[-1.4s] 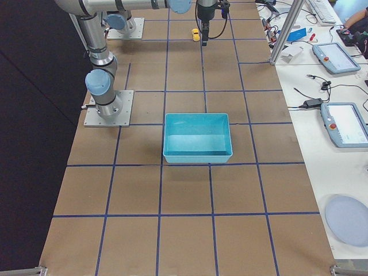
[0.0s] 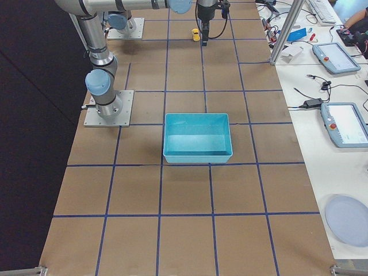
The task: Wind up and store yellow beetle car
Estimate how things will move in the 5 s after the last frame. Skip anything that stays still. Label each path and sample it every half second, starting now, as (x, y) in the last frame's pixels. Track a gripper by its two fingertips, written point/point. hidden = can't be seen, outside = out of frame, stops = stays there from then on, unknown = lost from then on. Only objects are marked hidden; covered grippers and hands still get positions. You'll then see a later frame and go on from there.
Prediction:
robot's left gripper: outside/(200, 3) (205, 10)/(201, 16) (204, 22)/(196, 28) (204, 27)/(193, 30) (203, 30)/(191, 32) (201, 31)/(192, 32) (200, 32)/(194, 32) (199, 37)/(193, 37) stops

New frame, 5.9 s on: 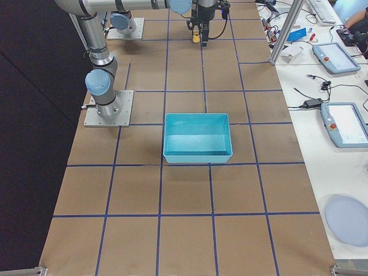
yellow beetle toy car: (196, 37) (196, 35) (196, 34) (196, 32) (196, 31) (196, 29) (196, 31) (197, 33) (199, 40) (203, 64) (208, 87)
robot's left gripper: (199, 34)/(193, 34) (199, 32)/(194, 32) (199, 31)/(194, 31) (199, 28)/(194, 29) (199, 27)/(194, 27) (199, 26)/(194, 26) (199, 24)/(193, 24) (201, 22)/(191, 23) (202, 21)/(191, 22) (208, 14)/(197, 17) (213, 6)/(203, 11)

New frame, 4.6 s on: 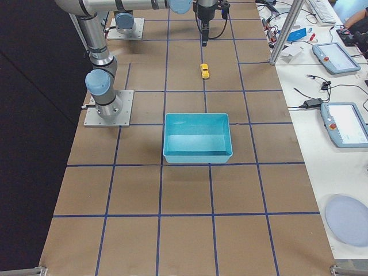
yellow beetle toy car: (205, 71) (209, 92) (213, 113) stops
robot's left gripper: (209, 12)/(199, 16) (214, 4)/(204, 9) outside outside outside outside stops
robot's right gripper: (204, 34)/(204, 46) (204, 34)/(204, 46) (204, 34)/(204, 46) (205, 36)/(205, 48) (208, 43)/(209, 57) (202, 62)/(207, 75) (199, 85)/(208, 96) (197, 95)/(209, 104) (201, 103)/(217, 107) (207, 110)/(222, 110) (207, 114)/(220, 114)

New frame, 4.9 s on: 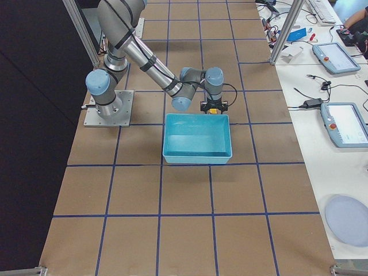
yellow beetle toy car: (213, 113) (214, 113) (215, 110) (216, 106) (217, 102) (208, 116) (200, 130) (194, 139) (193, 141) stops
robot's right gripper: (207, 113)/(221, 113) (210, 113)/(218, 114) (213, 99)/(222, 100) (221, 87)/(230, 87) (214, 99)/(223, 101) (204, 118)/(210, 124) (200, 130)/(201, 138) (195, 137)/(194, 145) (195, 135)/(193, 146) (201, 126)/(199, 142) (208, 96)/(209, 113)

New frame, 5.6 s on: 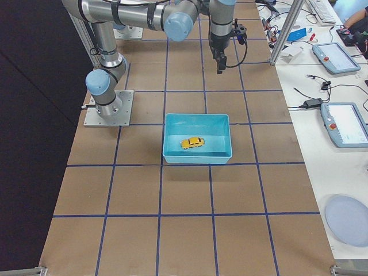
robot's right gripper: (215, 49)/(219, 62) (209, 31)/(211, 43) (205, 29)/(208, 40) (205, 31)/(209, 42) stops

